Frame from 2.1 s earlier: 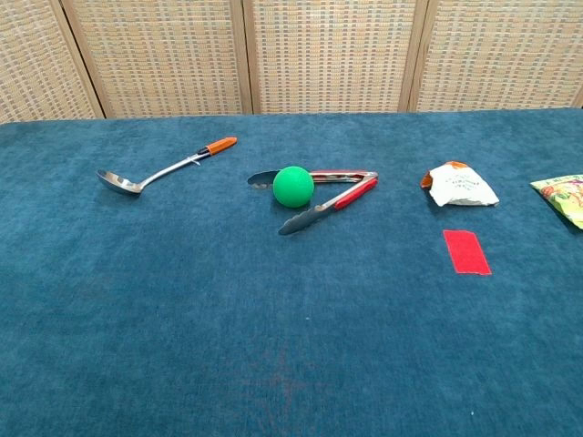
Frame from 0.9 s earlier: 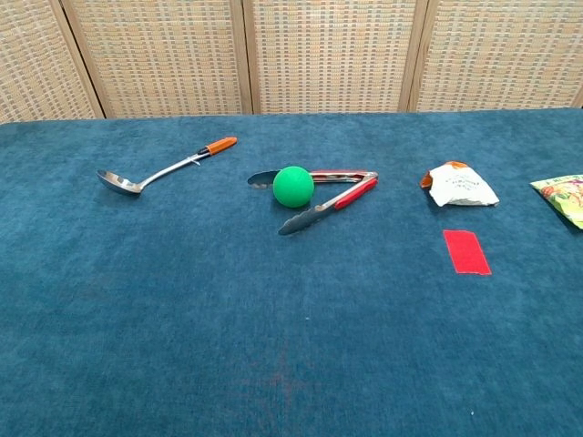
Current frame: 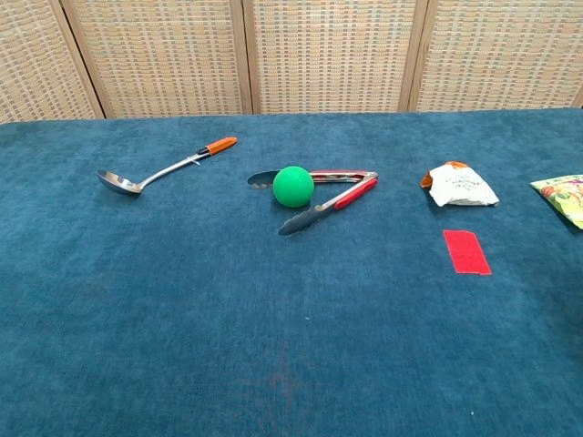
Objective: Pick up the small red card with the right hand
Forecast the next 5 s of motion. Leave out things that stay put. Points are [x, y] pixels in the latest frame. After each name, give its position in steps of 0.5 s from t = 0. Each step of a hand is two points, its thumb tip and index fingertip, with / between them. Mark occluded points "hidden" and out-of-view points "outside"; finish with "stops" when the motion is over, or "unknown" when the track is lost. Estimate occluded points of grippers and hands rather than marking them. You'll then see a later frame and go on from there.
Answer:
right robot hand: outside [540, 283]/[517, 180] [505, 291]/[486, 196] [479, 282]/[463, 193] [466, 276]/[451, 191] [468, 273]/[456, 193] [470, 273]/[459, 195] [471, 264]/[462, 188] [475, 234]/[467, 158] [484, 237]/[481, 186] [486, 251]/[487, 214]

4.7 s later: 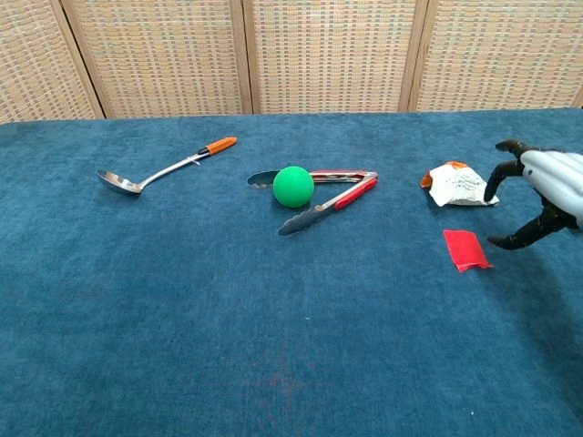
right robot hand: [488, 239]/[487, 199] [486, 256]/[487, 221] [482, 268]/[486, 236] [479, 269]/[481, 240] [474, 266]/[475, 245] [469, 265]/[474, 250] [467, 264]/[475, 253] [466, 262]/[474, 253] [465, 260]/[474, 252] [465, 258]/[473, 250] [464, 254]/[471, 246]

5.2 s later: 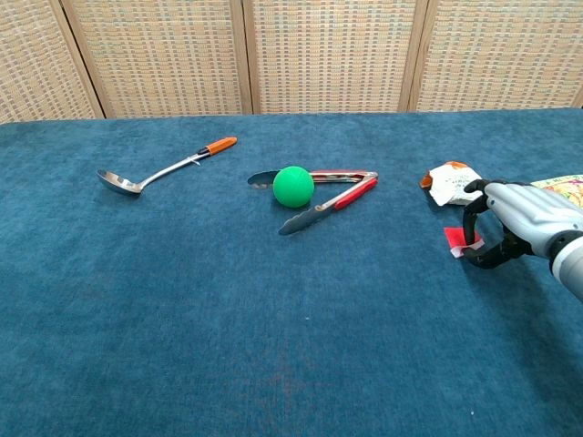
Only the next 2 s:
small red card: [464, 241] [452, 227] [496, 197] [567, 195] hidden
right robot hand: [463, 251]/[470, 243] [448, 227]/[454, 220] [497, 192]/[496, 155] [572, 184]/[560, 102] outside

